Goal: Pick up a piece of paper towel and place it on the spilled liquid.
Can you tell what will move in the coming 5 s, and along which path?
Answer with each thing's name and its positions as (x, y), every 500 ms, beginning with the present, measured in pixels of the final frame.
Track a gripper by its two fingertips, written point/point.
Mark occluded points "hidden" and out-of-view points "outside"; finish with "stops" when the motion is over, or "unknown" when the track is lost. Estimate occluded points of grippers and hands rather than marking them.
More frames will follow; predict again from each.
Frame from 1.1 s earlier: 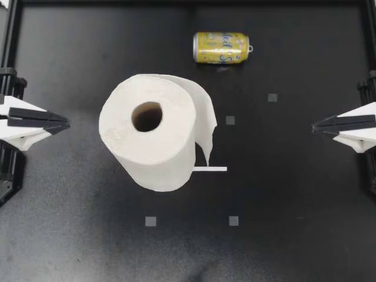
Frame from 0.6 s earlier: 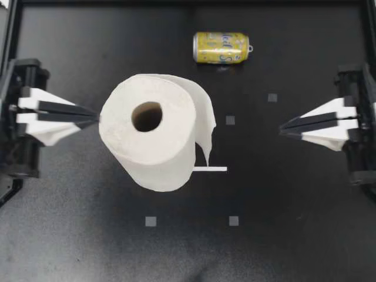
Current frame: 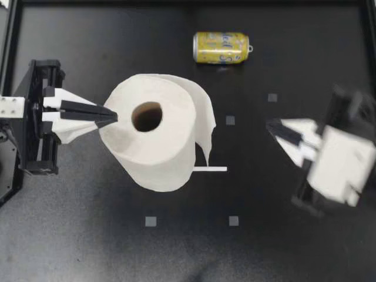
white paper towel sheet: (200, 112) (200, 112) (200, 112) (200, 112) (201, 112) (200, 112) (213, 111) (244, 98) (283, 91) (277, 76) (278, 67)
right gripper: (266, 126)/(269, 122) (242, 157)/(255, 146) (212, 156)/(240, 137) (202, 126)/(231, 108) (198, 106)/(220, 95) (201, 105)/(205, 103) (226, 99)/(230, 98) (270, 88)/(274, 88) (306, 66)/(310, 65) (305, 48)/(309, 47) (299, 31)/(303, 30)

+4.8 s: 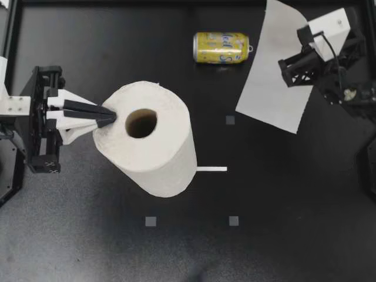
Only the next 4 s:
white paper towel sheet: (278, 69) (276, 63) (274, 66) (273, 78) stops
left gripper: (116, 114)/(116, 119) (116, 114)/(116, 119) (116, 114)/(116, 119) (113, 112)/(113, 117) (98, 109)/(98, 113) (92, 110)/(92, 114) stops
right gripper: (305, 37)/(308, 36) (291, 22)/(295, 21) (288, 19)/(295, 16) (287, 16)/(305, 9) (261, 29)/(274, 15) (254, 75)/(259, 66) (259, 104)/(260, 99) (265, 107)/(265, 101) (268, 108)/(269, 103)

